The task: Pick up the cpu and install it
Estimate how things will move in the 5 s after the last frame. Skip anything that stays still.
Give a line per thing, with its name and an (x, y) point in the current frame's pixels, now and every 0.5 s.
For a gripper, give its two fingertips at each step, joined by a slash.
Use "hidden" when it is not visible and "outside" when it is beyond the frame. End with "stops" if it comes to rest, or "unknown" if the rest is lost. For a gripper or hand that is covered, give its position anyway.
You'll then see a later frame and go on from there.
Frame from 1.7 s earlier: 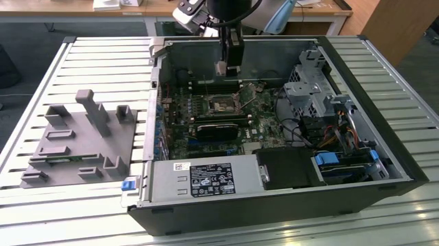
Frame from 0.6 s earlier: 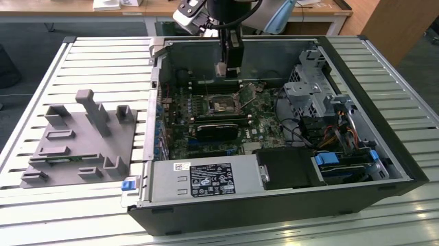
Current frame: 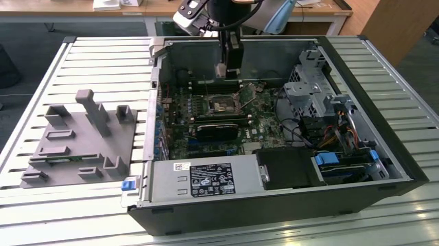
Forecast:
square silver CPU chip: (226, 70) (226, 71) (226, 72) (226, 74) (226, 75) (225, 77) (225, 78) (225, 79) (224, 81) stops
gripper: (231, 85)/(227, 71) (231, 86)/(227, 72) (230, 87)/(227, 73) (230, 88)/(227, 75) (230, 89)/(227, 76) (230, 91)/(227, 78) (230, 94)/(226, 81) (229, 95)/(226, 82) stops

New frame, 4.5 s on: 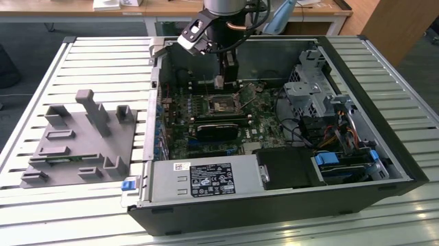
square silver CPU chip: (224, 82) (224, 84) (224, 86) (224, 88) (224, 90) (224, 92) (224, 94) (224, 95) (224, 97) stops
gripper: (228, 94)/(225, 82) (228, 96)/(224, 84) (227, 99)/(224, 86) (227, 101)/(224, 88) (228, 103)/(225, 91) (228, 105)/(225, 93) (227, 107)/(224, 95) (227, 108)/(224, 96) stops

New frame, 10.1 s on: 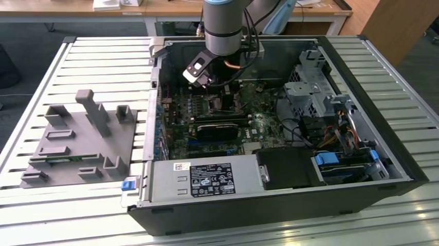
gripper: (226, 116)/(223, 102) (226, 115)/(223, 102) (226, 114)/(223, 101) (225, 111)/(224, 103) (225, 107)/(224, 105) (225, 106)/(224, 105) (225, 106)/(224, 105) (225, 105)/(225, 105) (225, 105)/(225, 104) (225, 103)/(225, 103) (225, 100)/(225, 100)

